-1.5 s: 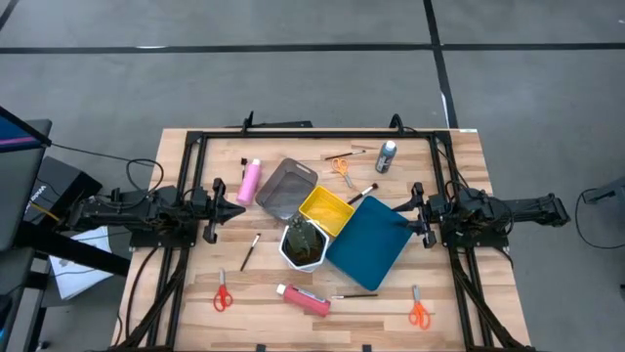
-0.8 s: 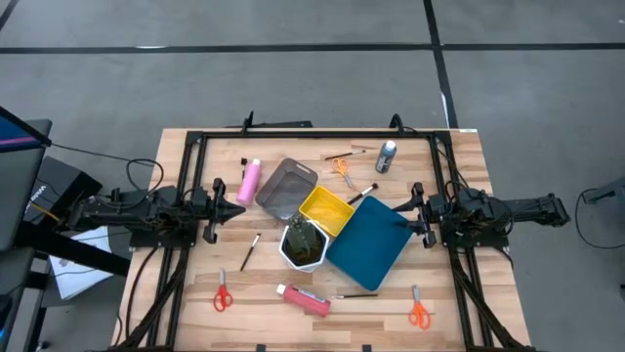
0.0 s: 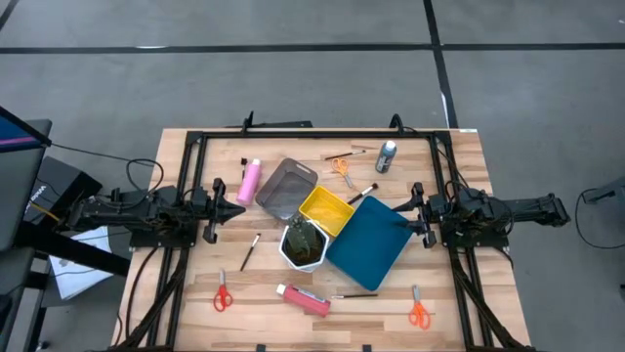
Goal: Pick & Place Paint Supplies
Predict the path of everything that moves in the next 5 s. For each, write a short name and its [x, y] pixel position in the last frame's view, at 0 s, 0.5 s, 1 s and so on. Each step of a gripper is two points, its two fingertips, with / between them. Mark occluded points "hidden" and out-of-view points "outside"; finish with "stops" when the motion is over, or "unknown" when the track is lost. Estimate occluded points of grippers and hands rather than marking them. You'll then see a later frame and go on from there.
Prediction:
robot's left gripper: [246, 211]/[246, 211] [246, 211]/[246, 211] [246, 211]/[246, 211] [231, 197]/[231, 197] [144, 156]/[144, 156] [145, 152]/[145, 152] [144, 144]/[143, 144] [181, 116]/[182, 127] [192, 106]/[198, 118] [197, 109]/[204, 121] [213, 119]/[220, 131]
robot's right gripper: [393, 222]/[391, 211] [393, 222]/[391, 211] [393, 222]/[391, 211] [403, 212]/[400, 200] [477, 172]/[470, 160] [479, 157]/[472, 147] [493, 148]/[486, 138] [475, 117]/[473, 111] [425, 107]/[434, 98] [394, 108]/[407, 93] [390, 110]/[402, 97]

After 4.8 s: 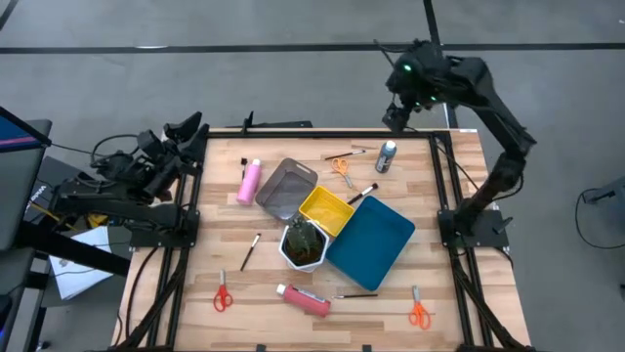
dark gray paint bottle: [386, 157] [386, 157] [386, 157] [386, 157] [386, 157] [386, 157] [386, 157] [386, 157] [394, 161] [402, 162] [402, 187]
robot's left gripper: [204, 113]/[211, 125] [220, 122]/[227, 134] stops
robot's right gripper: [390, 113]/[401, 98] [385, 111]/[398, 100] [388, 137]/[401, 128] [384, 152]/[398, 144] [385, 146]/[399, 139] [382, 149]/[395, 142] [383, 149]/[396, 143] [387, 148]/[392, 145] [394, 151]/[400, 148] [405, 153]/[412, 150] [408, 176]/[415, 173]

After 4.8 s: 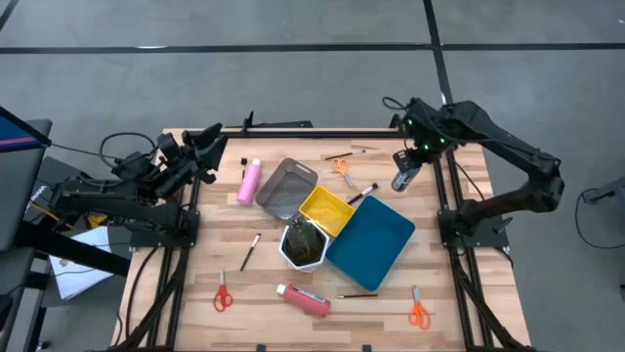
dark gray paint bottle: [406, 176] [396, 203] [394, 225] [391, 231] stops
robot's left gripper: [223, 124]/[228, 135] [225, 125]/[230, 136] [234, 129]/[242, 141] [237, 130]/[245, 142] [237, 130]/[244, 142] [236, 128]/[244, 139] [236, 128]/[243, 139] [236, 128]/[243, 139] [235, 128]/[243, 138] [249, 151]/[255, 163] [270, 240]/[266, 253]
robot's right gripper: [409, 166]/[416, 163] [402, 193]/[408, 191] [396, 220]/[404, 218] [392, 222]/[399, 219] [392, 222]/[399, 218] [395, 225]/[402, 221] [394, 227]/[401, 223] [391, 228]/[405, 220] [386, 179]/[397, 173] [395, 147]/[403, 139] [395, 138]/[400, 126]

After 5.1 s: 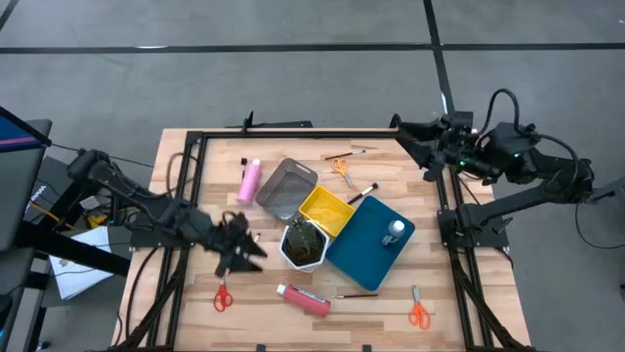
red paint bottle: [305, 300] [305, 300] [305, 300] [305, 300] [305, 300] [305, 298] [294, 296] [274, 294] [253, 290] [247, 282] [255, 277]
robot's left gripper: [267, 257]/[262, 271] [250, 297]/[243, 317] [273, 283]/[269, 304] [285, 278]/[281, 298] [285, 283]/[281, 297] [285, 283]/[282, 295] [284, 285]/[282, 294] [276, 297]/[274, 304] [243, 274]/[241, 282] [249, 278]/[247, 285] [254, 276]/[252, 284]
robot's right gripper: [396, 137]/[400, 125] [401, 151]/[399, 139] [413, 159]/[405, 146] [411, 162]/[402, 149] [410, 163]/[402, 149] [412, 167]/[403, 153] [415, 173]/[404, 158] [417, 170]/[406, 156] [424, 165]/[412, 149] [415, 173]/[404, 156] [414, 173]/[404, 157]

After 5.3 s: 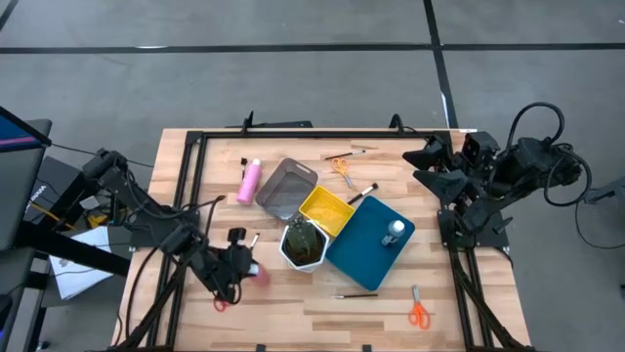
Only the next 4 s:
red paint bottle: [259, 274] [263, 266] [262, 266] [262, 266] [262, 265] [256, 262] [249, 259] [248, 221] [272, 177]
robot's left gripper: [257, 264]/[256, 272] [259, 253]/[258, 266] [261, 249]/[259, 271] [261, 252]/[261, 268] [261, 256]/[261, 264] [261, 257]/[261, 264] [251, 251]/[250, 259] [243, 207]/[244, 215] [259, 159]/[261, 168]

